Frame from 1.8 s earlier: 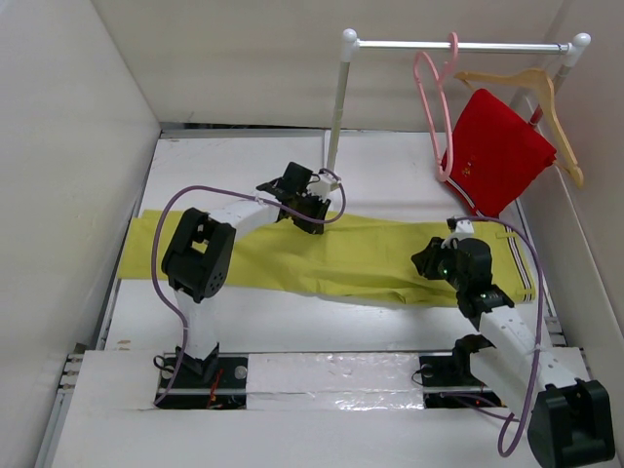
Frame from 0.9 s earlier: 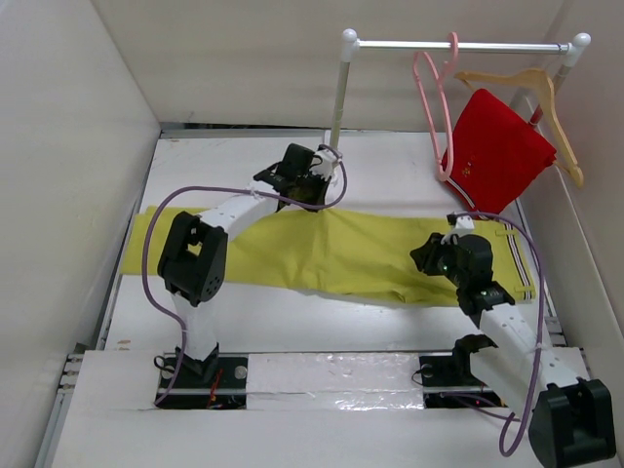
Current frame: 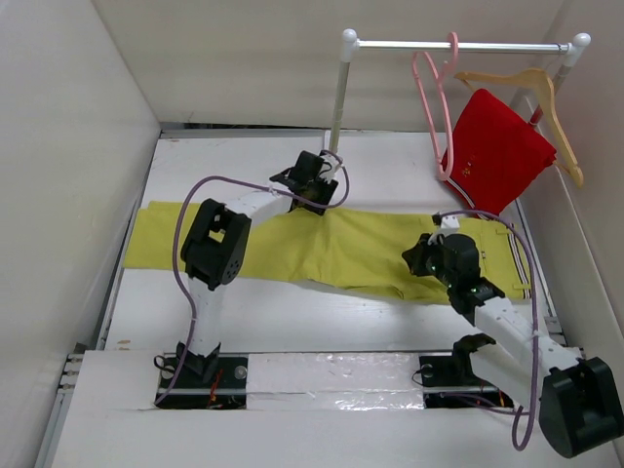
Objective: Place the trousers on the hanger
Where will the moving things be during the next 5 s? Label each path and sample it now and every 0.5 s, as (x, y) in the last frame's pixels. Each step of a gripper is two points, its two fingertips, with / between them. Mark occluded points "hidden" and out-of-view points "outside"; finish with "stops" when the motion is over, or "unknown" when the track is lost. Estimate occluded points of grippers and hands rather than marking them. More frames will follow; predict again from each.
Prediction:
yellow-green trousers: (331, 249) (331, 249) (331, 249) (331, 249) (331, 249) (331, 249) (331, 249) (312, 246) (306, 245) (300, 244) (323, 257)
robot's left gripper: (312, 201)/(325, 208) (311, 202)/(326, 205) (293, 259)/(307, 258) (293, 251)/(306, 250) (292, 242)/(295, 243) (293, 246)/(297, 247) (296, 249)/(299, 250) (295, 252)/(299, 252) (291, 254)/(294, 253) (293, 254)/(296, 254) (373, 283)/(376, 284)
robot's right gripper: (402, 253)/(402, 253) (384, 276)/(384, 276) (387, 288)/(387, 288) (428, 251)/(450, 264) (509, 276)/(520, 305) (517, 280)/(524, 305) (518, 281)/(518, 281) (455, 249)/(455, 249) (368, 251)/(368, 251) (406, 194)/(406, 194) (449, 175)/(449, 175)

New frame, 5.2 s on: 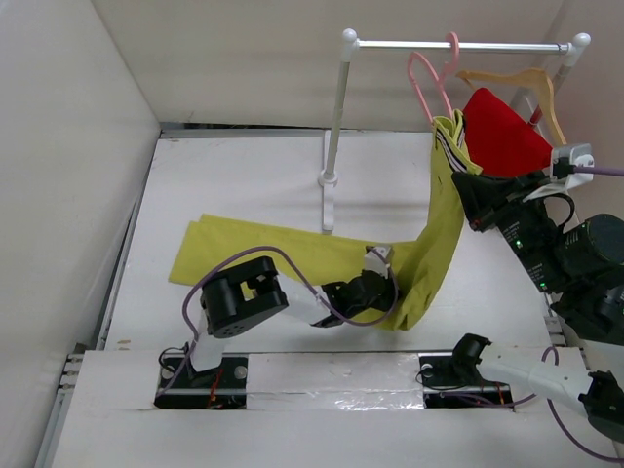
yellow-green trousers: (335, 264) (335, 267) (326, 261) (297, 270) (295, 270) (295, 268) (295, 263) stops
robot's left gripper: (400, 294)/(403, 294) (336, 252)/(347, 252) (230, 223)/(238, 221) (177, 240)/(183, 236) (269, 238)/(285, 234) (250, 249)/(261, 240) (217, 260)/(223, 247) (251, 239)/(260, 233) (268, 242)/(278, 237) (296, 238)/(299, 237) (308, 232)/(313, 233)
robot's right gripper: (454, 168)/(454, 168) (376, 161)/(376, 161) (291, 145)/(291, 145) (209, 255)/(228, 240) (332, 257)/(332, 257) (377, 252)/(377, 252) (367, 231)/(367, 231) (354, 227)/(354, 227) (366, 222)/(366, 222) (367, 261)/(367, 261) (383, 283)/(385, 283)

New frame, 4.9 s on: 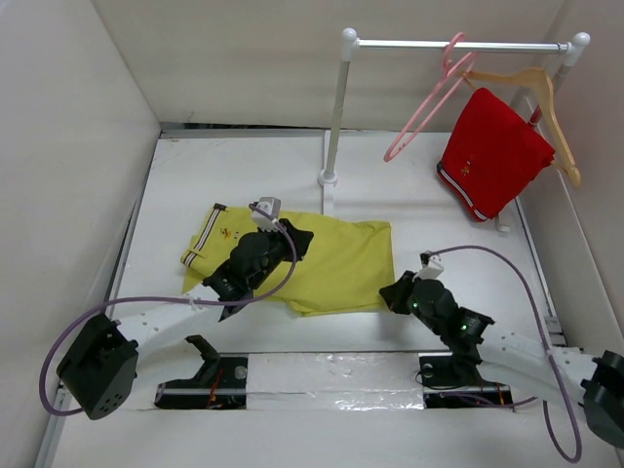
pink plastic hanger: (433, 101) (436, 103) (434, 101) (435, 102) (431, 95) (432, 115) (421, 156) (411, 197) (403, 225) (405, 228) (398, 239)
robot's left gripper: (307, 232)/(312, 232) (308, 230)/(310, 230) (308, 234)/(311, 235) (310, 237)/(313, 238) (308, 237)/(316, 239) (306, 235)/(321, 238) (337, 220)/(353, 225) (391, 184)/(409, 189) (401, 190)/(418, 195) (410, 185)/(414, 186) (389, 205)/(393, 206)
robot's right gripper: (381, 289)/(381, 289) (418, 177)/(418, 177) (400, 118)/(432, 122) (428, 134)/(429, 134) (436, 130)/(436, 130) (437, 162)/(437, 162) (420, 227)/(420, 227) (412, 246)/(412, 246) (409, 250)/(409, 250) (409, 252)/(409, 252) (406, 253)/(428, 252)

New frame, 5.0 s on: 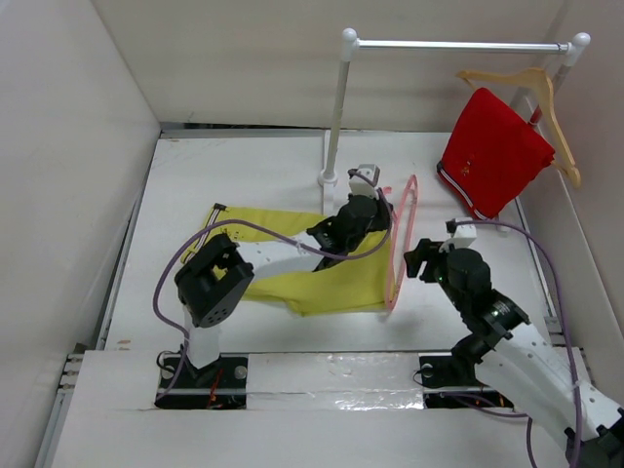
yellow-green trousers: (295, 259) (295, 259) (295, 259) (295, 259) (318, 260) (334, 261) (339, 260) (341, 259) (339, 262) (335, 265) (335, 265)
pink plastic hanger: (398, 239) (396, 266) (392, 263) (387, 260) (368, 260) (350, 264) (337, 269) (331, 266) (330, 262) (331, 259) (334, 256)
robot's left gripper: (389, 205)/(393, 206) (369, 239)/(372, 238) (363, 234)/(366, 234) (360, 233)/(363, 233) (342, 234)/(345, 234) (323, 237)/(327, 237) (312, 243)/(316, 243) (307, 236)/(310, 236) (319, 236)/(323, 237) (324, 229)/(328, 229) (331, 222)/(335, 222)
robot's right gripper: (406, 252)/(428, 252) (403, 256)/(405, 256) (385, 263)/(396, 263) (383, 267)/(383, 267) (403, 254)/(403, 254) (427, 254)/(427, 254) (430, 240)/(430, 240) (434, 239)/(434, 239) (425, 241)/(439, 245) (361, 252)/(373, 247) (319, 277)/(333, 273)

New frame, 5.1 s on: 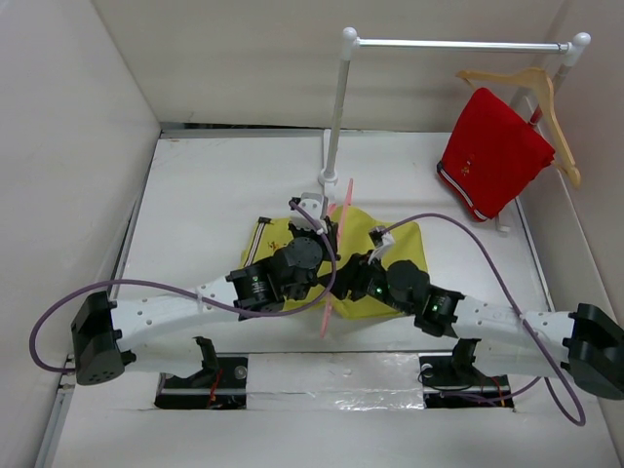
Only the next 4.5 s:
yellow-green trousers: (335, 264) (343, 258) (346, 242) (358, 218) (370, 180) (391, 158) (396, 152) (400, 146) stops
pink plastic hanger: (335, 254) (352, 236) (358, 218) (375, 188) (389, 142) (400, 115) (407, 109) (413, 103) stops
robot's left gripper: (333, 221)/(337, 222) (351, 190)/(356, 190) (352, 151)/(378, 154) (282, 165)/(303, 166) (276, 216)/(295, 218) (274, 218)/(294, 220) (276, 219)/(295, 221) (277, 219)/(296, 221) (274, 219)/(296, 221) (261, 219)/(284, 221)
robot's right gripper: (318, 277)/(328, 274) (332, 251)/(336, 251) (345, 237)/(347, 238) (366, 194)/(367, 195) (380, 145)/(380, 148) (392, 119)/(393, 122) (402, 103)/(402, 106) (406, 104)/(406, 110) (419, 110)/(430, 119) (413, 197)/(434, 196)

